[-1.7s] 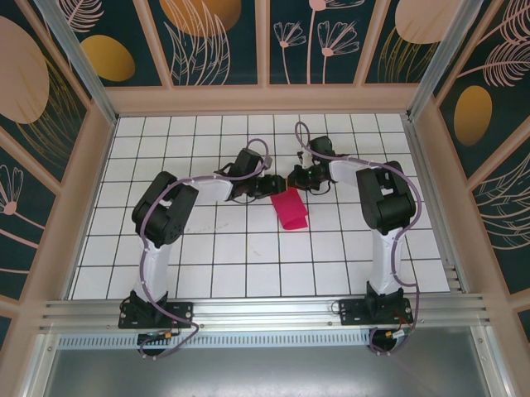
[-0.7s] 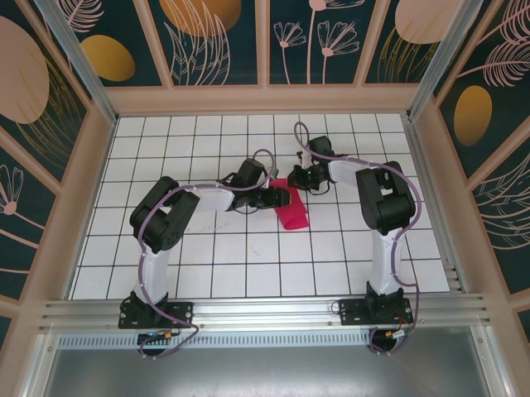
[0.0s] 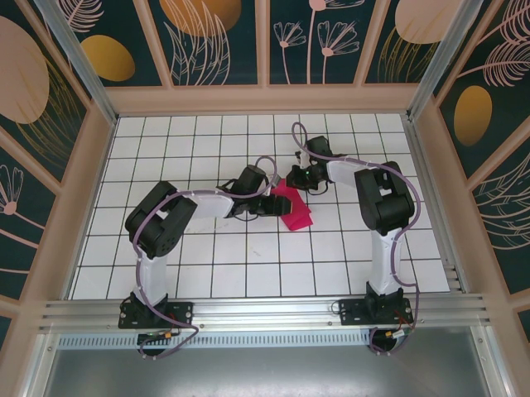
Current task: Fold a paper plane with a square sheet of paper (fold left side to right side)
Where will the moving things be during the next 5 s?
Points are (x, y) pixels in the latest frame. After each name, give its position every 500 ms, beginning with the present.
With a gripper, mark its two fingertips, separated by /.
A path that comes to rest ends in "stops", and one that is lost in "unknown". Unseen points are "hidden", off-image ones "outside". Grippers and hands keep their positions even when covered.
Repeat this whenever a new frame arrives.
robot's left gripper: (281, 210)/(291, 209) (284, 212)/(294, 212) (286, 215)/(297, 215) (288, 219)/(298, 220) (290, 221)/(300, 222) (295, 228)/(306, 230) (299, 234)/(310, 237) (288, 219)/(299, 220) (285, 215)/(297, 216) stops

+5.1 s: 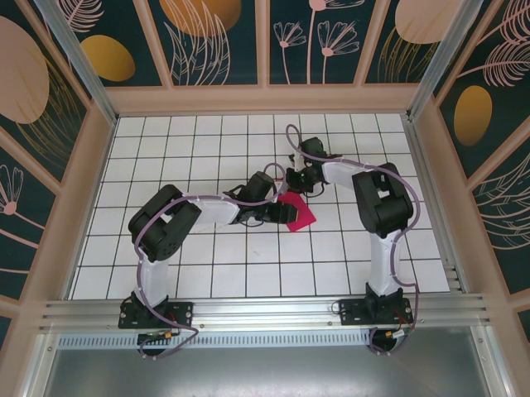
robot's left gripper: (286, 216)/(296, 217) (288, 217)/(298, 218) (291, 217)/(302, 219) (292, 222)/(302, 225) (296, 227)/(306, 231) (295, 234)/(306, 239) (270, 204)/(283, 206) (271, 191)/(284, 189) (271, 191)/(285, 189) (278, 189)/(291, 186) (266, 180)/(281, 182)
robot's right gripper: (282, 189)/(283, 189) (281, 190)/(282, 190) (281, 190)/(281, 190) (281, 190)/(281, 190) (281, 190)/(282, 190) (281, 190)/(281, 190) (286, 194)/(287, 194) (293, 179)/(305, 182) (302, 204)/(317, 208) (302, 203)/(313, 209) (299, 203)/(305, 207)

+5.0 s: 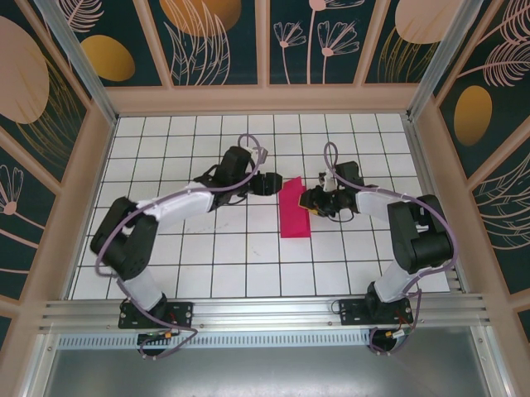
robot's left gripper: (266, 180)/(281, 182) (290, 224)/(306, 236) (296, 221)/(313, 235) (295, 223)/(307, 234) (300, 227)/(302, 229) (300, 228)/(300, 228) (295, 226)/(296, 226) (292, 221)/(293, 221) (285, 219)/(286, 219) (279, 214)/(279, 214) (278, 213)/(279, 214)
robot's right gripper: (299, 203)/(305, 207) (299, 200)/(304, 204) (299, 200)/(304, 204) (299, 200)/(305, 204) (304, 196)/(311, 202) (319, 201)/(322, 204) (309, 225)/(309, 225) (304, 228)/(304, 228) stops

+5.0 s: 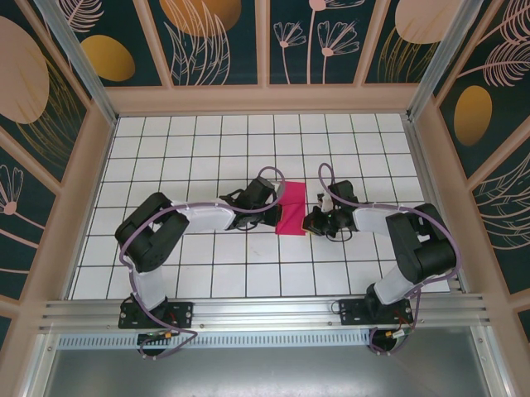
robot's left gripper: (278, 213)/(279, 214) (279, 213)/(279, 213) (278, 213)/(278, 214) (279, 214)/(279, 214) (279, 214)/(280, 214) (279, 214)/(280, 214) (280, 214)/(280, 214) (281, 213)/(281, 213) (277, 211)/(283, 212) (283, 216)/(289, 218) (282, 224)/(288, 226)
robot's right gripper: (303, 227)/(303, 228) (303, 227)/(303, 227) (303, 227)/(303, 227) (302, 227)/(303, 227) (304, 226)/(304, 226) (297, 205)/(298, 205) (289, 206)/(289, 207) (292, 209)/(293, 210) stops

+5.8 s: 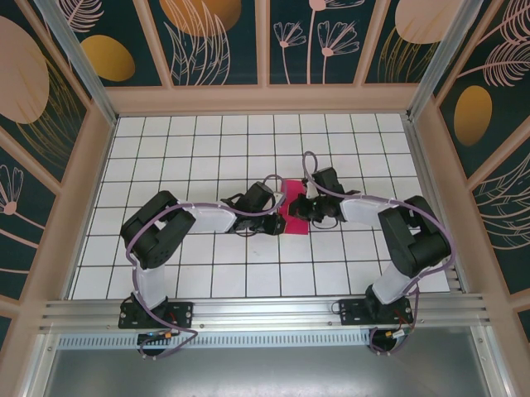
pink paper sheet: (295, 207) (296, 207) (296, 206) (296, 206) (296, 206) (296, 206) (296, 205) (297, 200) (299, 190) (299, 168) (295, 153)
robot's left gripper: (281, 227)/(284, 228) (282, 227)/(284, 228) (283, 227)/(285, 227) (284, 227)/(285, 227) (280, 231)/(282, 231) (265, 229)/(272, 231) (279, 206)/(289, 206) (281, 207)/(288, 207) (267, 198)/(283, 199) (255, 166)/(272, 169) (277, 169)/(282, 173)
robot's right gripper: (289, 212)/(289, 212) (287, 219)/(287, 219) (300, 209)/(301, 209) (305, 207)/(306, 207) (305, 207)/(305, 207) (302, 206)/(305, 207) (307, 192)/(319, 197) (299, 204)/(309, 209) (298, 200)/(299, 200) (307, 167)/(308, 167) (299, 160)/(299, 160)

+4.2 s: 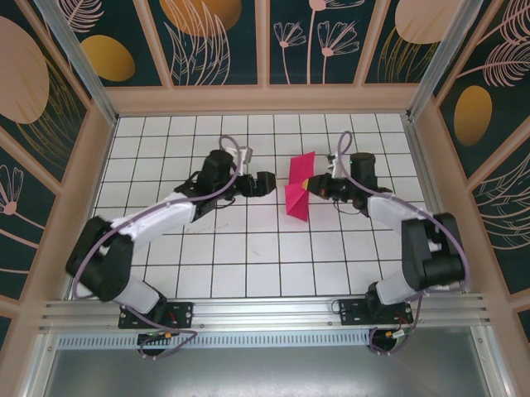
pink paper sheet: (300, 185) (298, 157) (293, 154) (290, 155) (262, 169) (252, 195) (272, 200) (277, 196) stops
robot's left gripper: (254, 180)/(275, 180) (264, 165)/(277, 170) (281, 171)/(283, 174) (282, 171)/(282, 171) (260, 179)/(261, 179) (251, 204)/(251, 204) (277, 207)/(282, 209) (274, 193)/(289, 194) (234, 187)/(246, 182) (241, 186)/(251, 181) (243, 193)/(253, 188)
robot's right gripper: (303, 185)/(304, 185) (307, 160)/(307, 160) (297, 161)/(297, 161) (298, 161)/(299, 160) (340, 170)/(354, 175) (354, 186)/(370, 193) (349, 192)/(364, 199) (335, 195)/(350, 203) (295, 175)/(317, 183) (277, 171)/(300, 178) (267, 170)/(288, 175)

